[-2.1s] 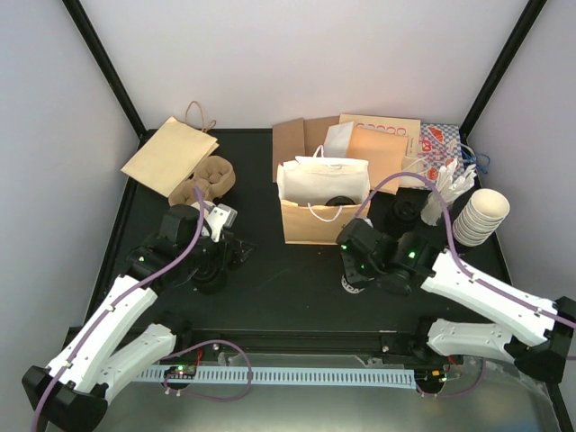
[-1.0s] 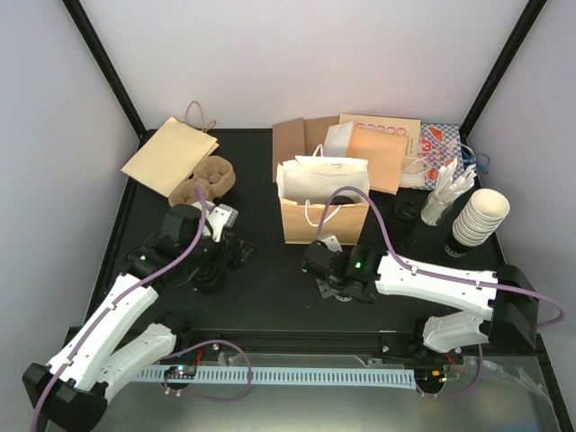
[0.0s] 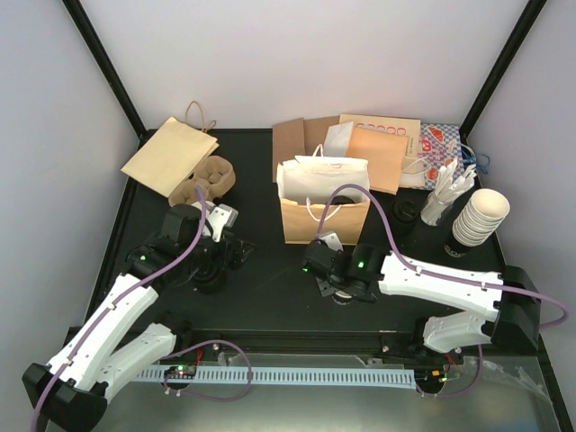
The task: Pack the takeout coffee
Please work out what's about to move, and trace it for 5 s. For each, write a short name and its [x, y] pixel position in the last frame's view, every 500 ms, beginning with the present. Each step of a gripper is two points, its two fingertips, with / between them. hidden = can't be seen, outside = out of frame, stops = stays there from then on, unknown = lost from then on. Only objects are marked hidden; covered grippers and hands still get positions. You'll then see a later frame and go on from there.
robot's right gripper: [320, 276]/[337, 270] [332, 268]/[351, 262] [379, 235]/[400, 237] [386, 225]/[414, 230] [381, 218]/[417, 224] [380, 213]/[415, 220] [377, 213]/[412, 219] [376, 214]/[410, 220] [381, 209]/[413, 217] [388, 205]/[418, 215] [393, 202]/[421, 214]

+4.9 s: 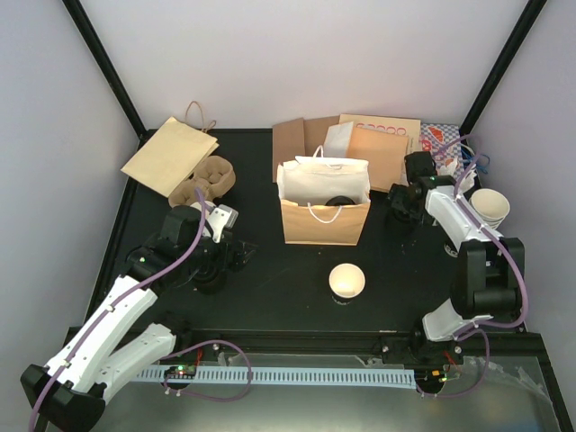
black plastic cup lid: [404, 212] [404, 212] [404, 212] [405, 209] [404, 206] [391, 232] [377, 263] [367, 281] [356, 289] [349, 288] [347, 286]
robot's left gripper: [231, 236]/[257, 249] [231, 236]/[257, 249] [231, 236]/[257, 249] [231, 236]/[257, 249] [231, 236]/[257, 249] [229, 235]/[256, 247] [231, 240]/[258, 245] [230, 239]/[256, 241] [249, 258]/[269, 259] [269, 266]/[287, 271] [277, 266]/[295, 272]
robot's right gripper: [393, 203]/[421, 214] [394, 203]/[420, 214] [395, 203]/[419, 213] [397, 201]/[420, 211] [396, 195]/[421, 204] [379, 221]/[406, 225] [365, 258]/[392, 258] [358, 279]/[384, 276] [346, 291]/[370, 284] [338, 293]/[361, 284] [337, 284]/[361, 276]

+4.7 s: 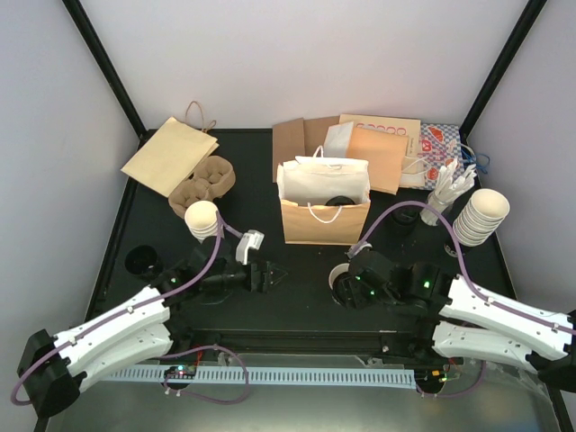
black paper coffee cup: [345, 286] [345, 286] [345, 286] [345, 286] [345, 286] [345, 286] [344, 286] [343, 285] [339, 286] [334, 287] [327, 290]
black plastic cup lid: [347, 287] [347, 285] [347, 283] [347, 282] [347, 281] [346, 281] [345, 281] [344, 280] [340, 280] [336, 281] [328, 285]
robot's left gripper: [273, 267]/[291, 273] [280, 267]/[298, 272] [283, 268]/[301, 273] [283, 268]/[302, 274] [283, 268]/[302, 274] [284, 270]/[303, 275] [284, 270]/[303, 275] [285, 271]/[304, 276] [286, 271]/[306, 275] [287, 270]/[306, 274] [290, 274]/[307, 276]
robot's right gripper: [339, 290]/[362, 281] [337, 283]/[361, 275] [336, 280]/[360, 272] [334, 277]/[358, 269] [334, 279]/[358, 270] [334, 279]/[358, 270] [333, 281]/[357, 272] [331, 279]/[355, 271] [329, 279]/[353, 271] [321, 284]/[343, 273] [316, 288]/[337, 276]

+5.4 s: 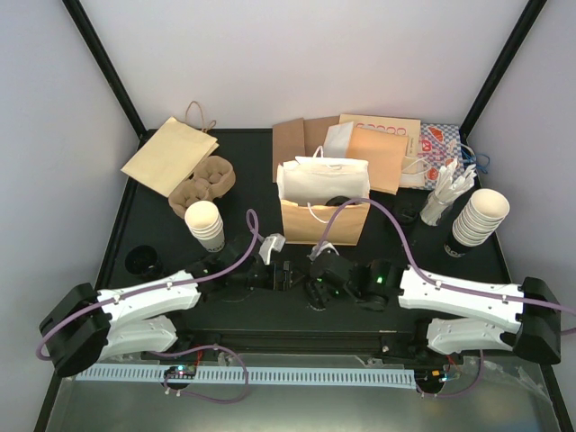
black paper coffee cup: [320, 292] [314, 292] [312, 293] [311, 293] [310, 293] [310, 293] [307, 293] [304, 294] stops
black plastic cup lid: [321, 286] [315, 288] [313, 288] [312, 288] [311, 288] [311, 288] [308, 289] [305, 290] stops
robot's left gripper: [290, 274]/[307, 276] [289, 273]/[305, 275] [286, 279]/[297, 280] [285, 281]/[296, 281] [285, 282]/[296, 282] [286, 282]/[296, 282] [278, 275]/[290, 274] [282, 273]/[295, 273] [286, 272]/[298, 274] [286, 281]/[297, 284] [287, 283]/[298, 285]
robot's right gripper: [309, 292]/[330, 279] [302, 293]/[323, 280] [300, 293]/[321, 280] [299, 292]/[321, 280] [299, 293]/[321, 281] [299, 294]/[320, 281] [295, 296]/[315, 281] stops

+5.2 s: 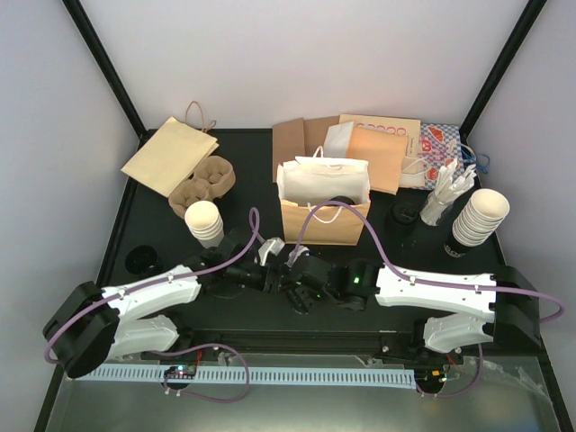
robot's left gripper: [288, 282]/[298, 285] [282, 279]/[294, 282] [271, 281]/[283, 285] [268, 303]/[279, 303] [276, 309]/[285, 308] [280, 309]/[289, 307] [284, 307]/[292, 304] stops
robot's right gripper: [292, 298]/[312, 283] [291, 298]/[311, 283] [290, 295]/[310, 282] [287, 291]/[309, 280] [288, 290]/[310, 280] [289, 286]/[313, 281] [290, 285]/[314, 281] [289, 287]/[313, 282] [288, 287]/[312, 282] stops

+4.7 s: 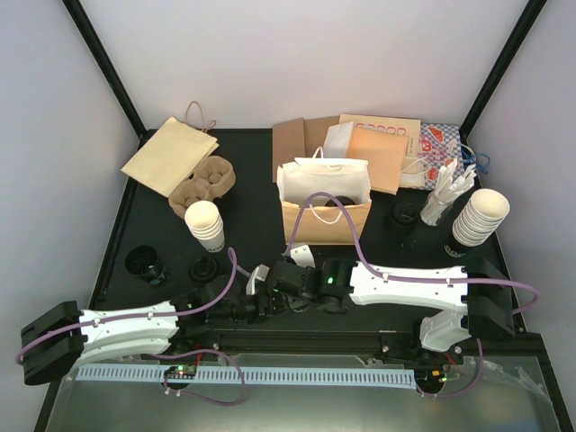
black paper coffee cup: [300, 293] [300, 293] [300, 293] [300, 293] [312, 289] [331, 290] [337, 287] [330, 275] [319, 248] [331, 200] [358, 178]
black plastic cup lid: [301, 288] [301, 288] [301, 288] [301, 288] [313, 284] [332, 285] [339, 281] [333, 269] [324, 242] [342, 197] [367, 174]
robot's left gripper: [288, 307]/[293, 303] [288, 308]/[293, 304] [287, 308]/[293, 304] [284, 307]/[293, 303] [261, 286]/[277, 284] [249, 255]/[268, 253] [244, 239]/[265, 239] [238, 218]/[262, 222] [242, 203]/[267, 209] [249, 190]/[275, 200] [252, 188]/[278, 198]
robot's right gripper: [285, 290]/[309, 282] [286, 291]/[309, 282] [286, 291]/[309, 282] [286, 290]/[309, 281] [299, 284]/[323, 276] [319, 286]/[342, 276] [320, 281]/[343, 270] [316, 270]/[340, 259] [313, 244]/[338, 232] [329, 195]/[358, 183] [359, 174]/[393, 165]

